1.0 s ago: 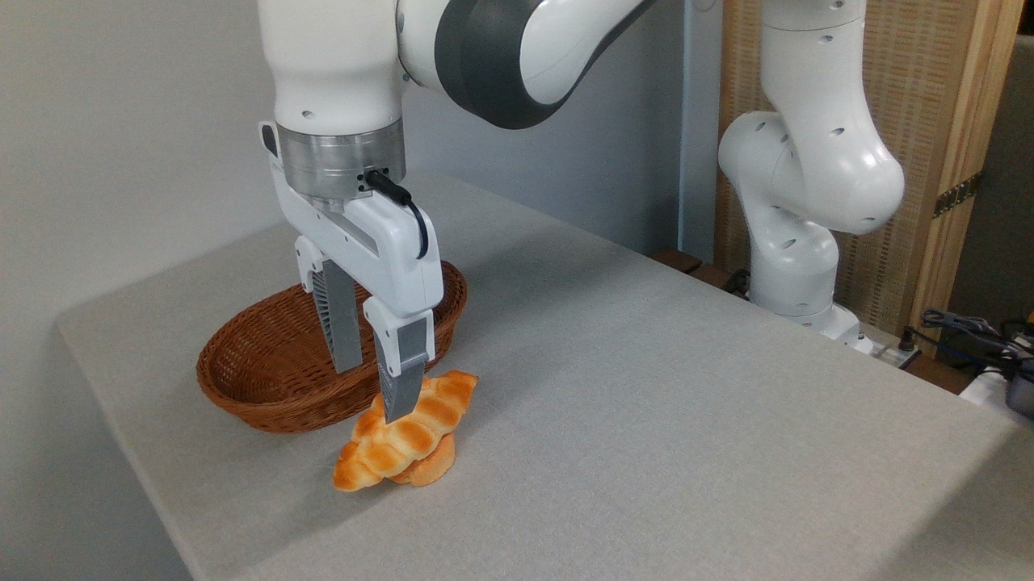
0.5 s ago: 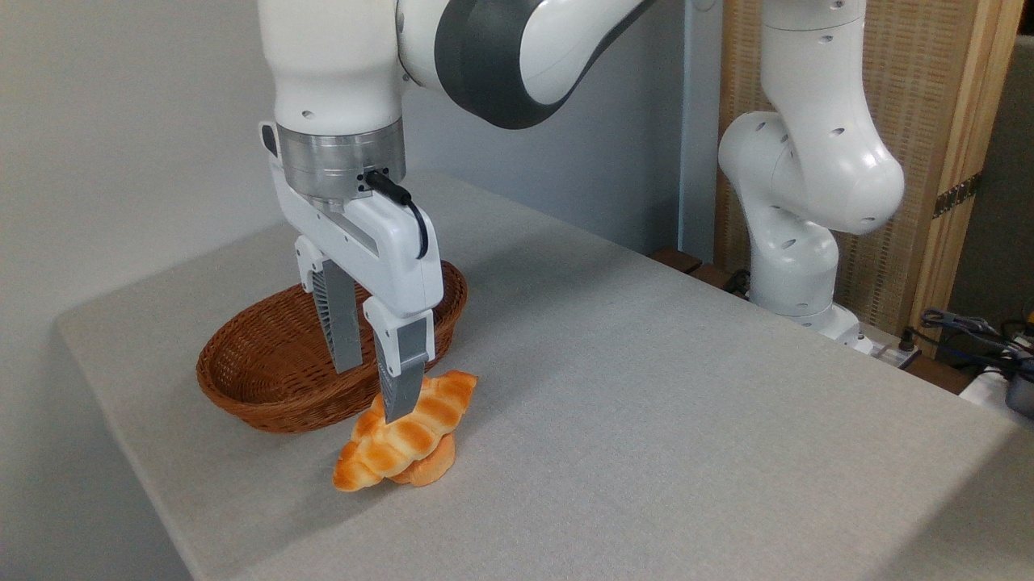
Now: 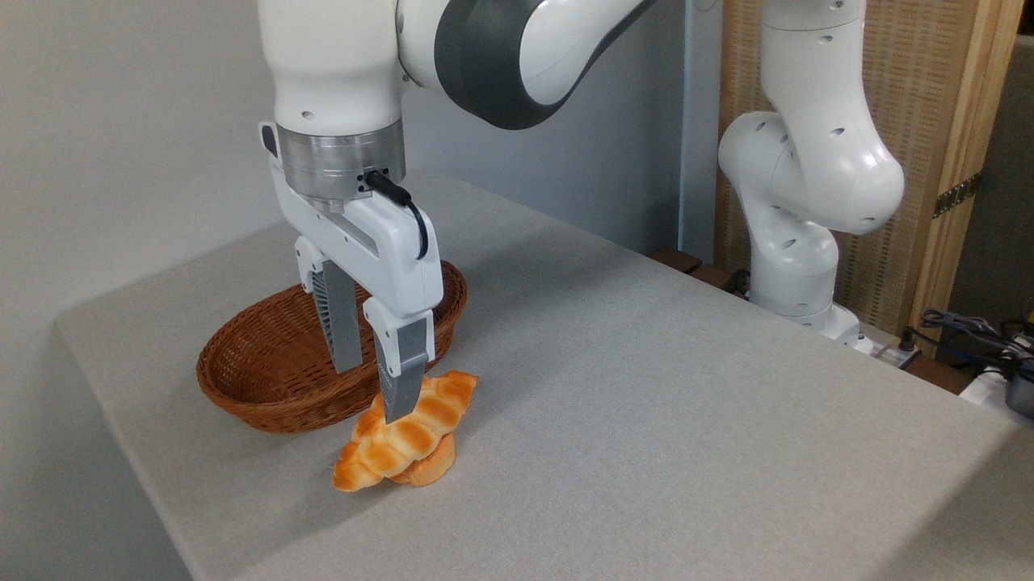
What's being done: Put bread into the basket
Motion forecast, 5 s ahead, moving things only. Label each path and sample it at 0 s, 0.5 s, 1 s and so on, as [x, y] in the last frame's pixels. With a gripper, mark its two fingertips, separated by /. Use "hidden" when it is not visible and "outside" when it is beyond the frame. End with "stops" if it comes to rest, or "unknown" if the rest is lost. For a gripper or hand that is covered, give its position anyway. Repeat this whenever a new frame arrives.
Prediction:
golden croissant bread: [404, 429] [404, 429] [404, 429] [404, 429] [404, 429] [404, 429] [403, 428] [402, 426] [391, 409] [368, 370] [345, 330]
robot gripper: [347, 370]/[397, 418] [347, 370]/[397, 418] [347, 370]/[397, 418] [361, 379]/[411, 425] [369, 386]/[418, 431] [373, 393]/[419, 436] [377, 400]/[418, 438] [382, 406]/[414, 436] [376, 394]/[402, 418] [354, 355]/[376, 377] [332, 316]/[350, 336]

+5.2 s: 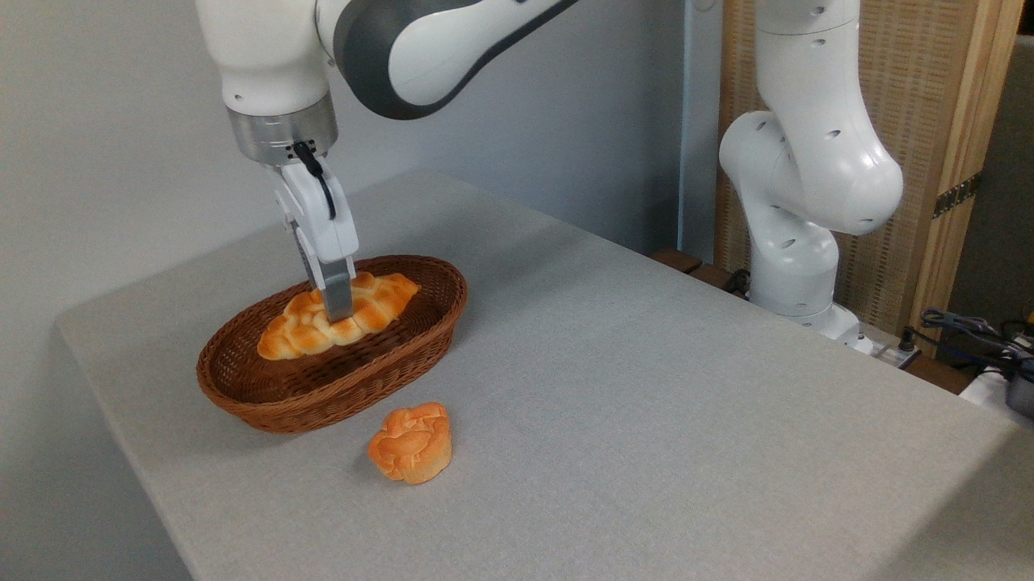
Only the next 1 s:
golden croissant bread: [336, 315] [335, 337] [334, 358]
robot gripper: [323, 300]/[339, 320] [325, 318]/[353, 348] [326, 336]/[367, 376]

